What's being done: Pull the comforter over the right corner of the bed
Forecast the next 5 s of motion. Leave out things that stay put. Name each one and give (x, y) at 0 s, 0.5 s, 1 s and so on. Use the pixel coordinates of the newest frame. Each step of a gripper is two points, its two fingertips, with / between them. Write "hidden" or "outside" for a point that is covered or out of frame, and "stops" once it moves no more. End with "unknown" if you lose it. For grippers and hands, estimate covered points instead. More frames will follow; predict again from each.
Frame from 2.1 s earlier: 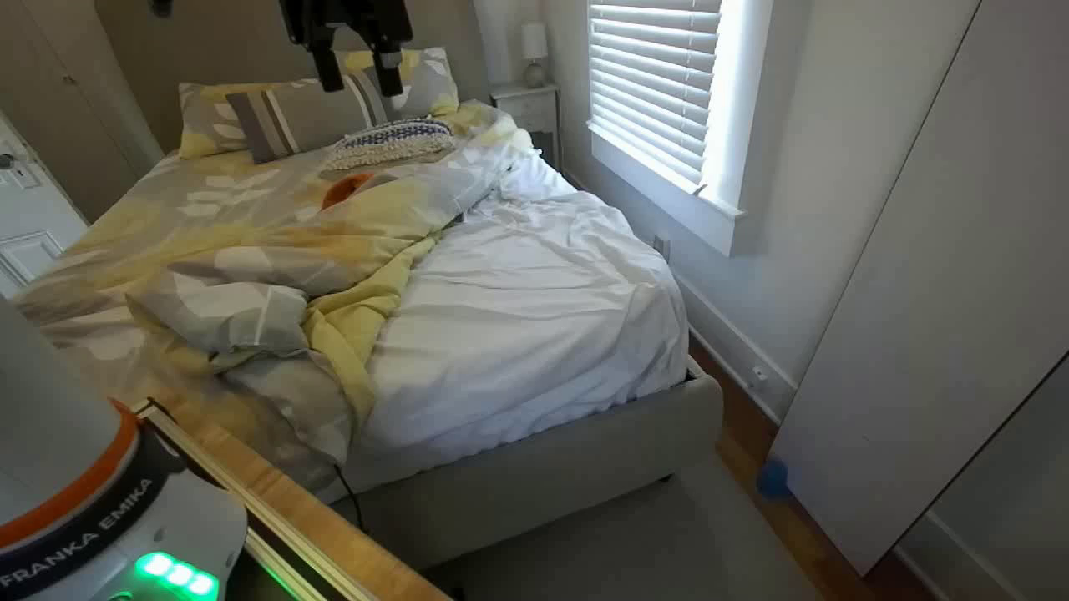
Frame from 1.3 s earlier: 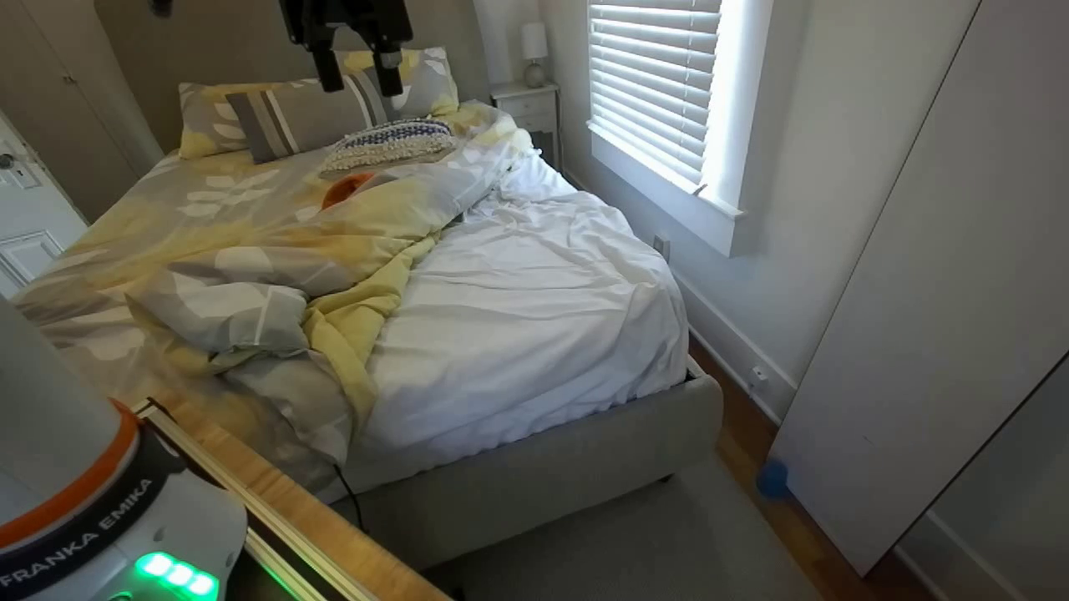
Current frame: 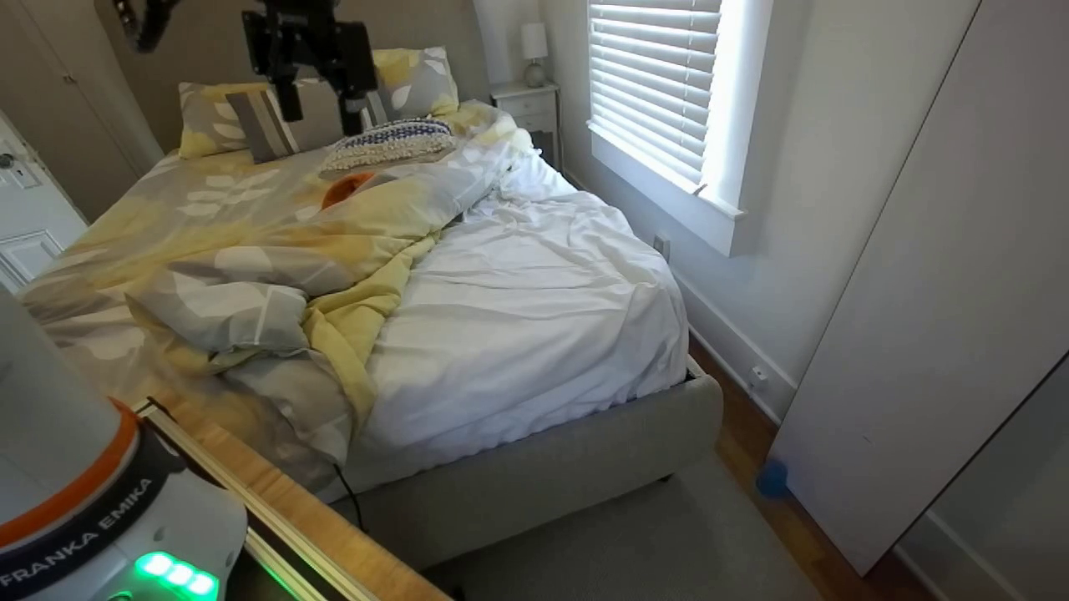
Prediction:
gripper: (353, 138)/(297, 125) (306, 222)/(255, 205) (323, 215)/(274, 205) (322, 212)/(272, 199) (299, 276)/(252, 252) (286, 310)/(240, 282) (300, 331)/(255, 306) (295, 333)/(275, 322) (294, 311)/(288, 309) (346, 275)/(340, 274) (391, 252)/(386, 252)

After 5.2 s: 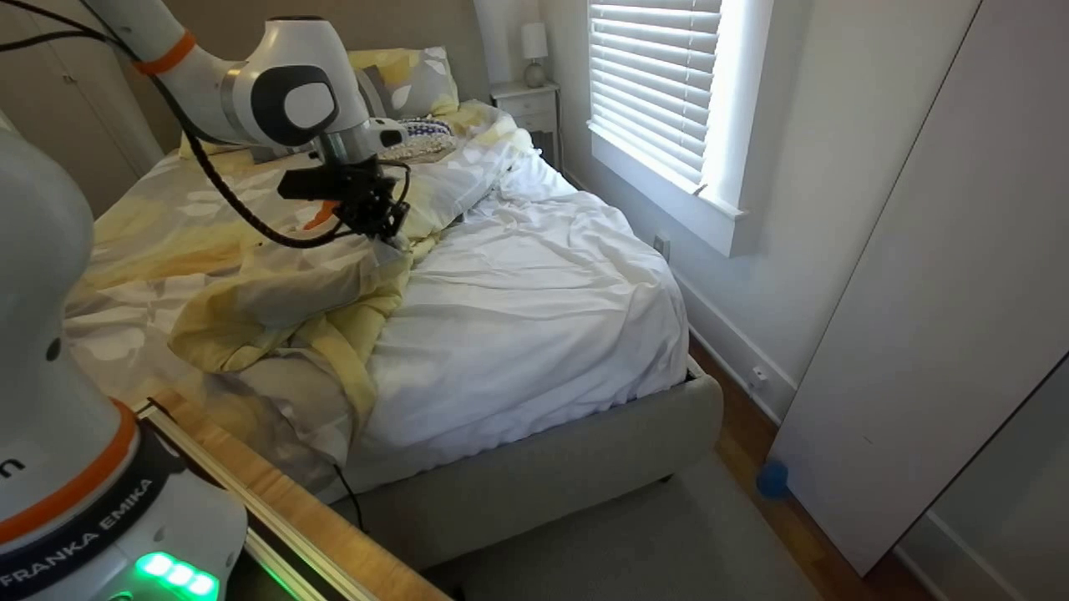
yellow and gray floral comforter: (264, 270) (281, 270) (299, 271) (325, 272) (340, 272) (369, 275) (401, 284) (407, 293) (399, 299) (390, 305) (389, 305)
gripper: (390, 252)/(385, 252) (500, 215)/(495, 215) (625, 182)/(620, 182) (704, 180)/(698, 181) (713, 176)/(708, 176) (841, 169)/(835, 170) (916, 208)/(910, 207) (933, 252)/(926, 252) (940, 257)/(905, 260) (865, 252)/(817, 259) (744, 212)/(701, 225)

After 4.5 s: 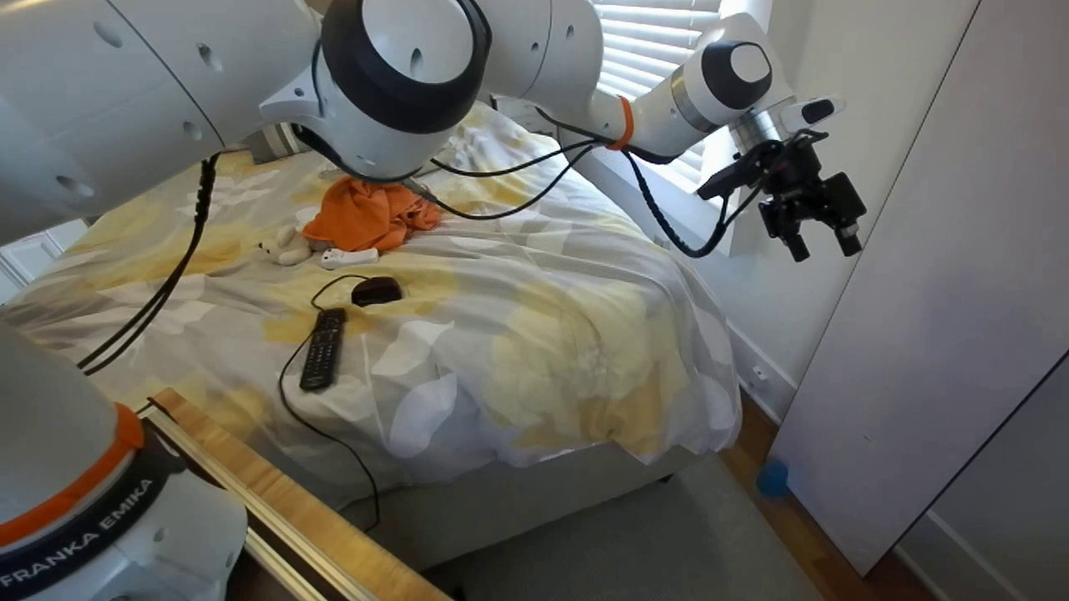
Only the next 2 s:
gripper: (859, 250)/(811, 258) (734, 209)/(692, 221) (623, 158)/(581, 171) (581, 116)/(528, 119) (572, 86)/(505, 72)

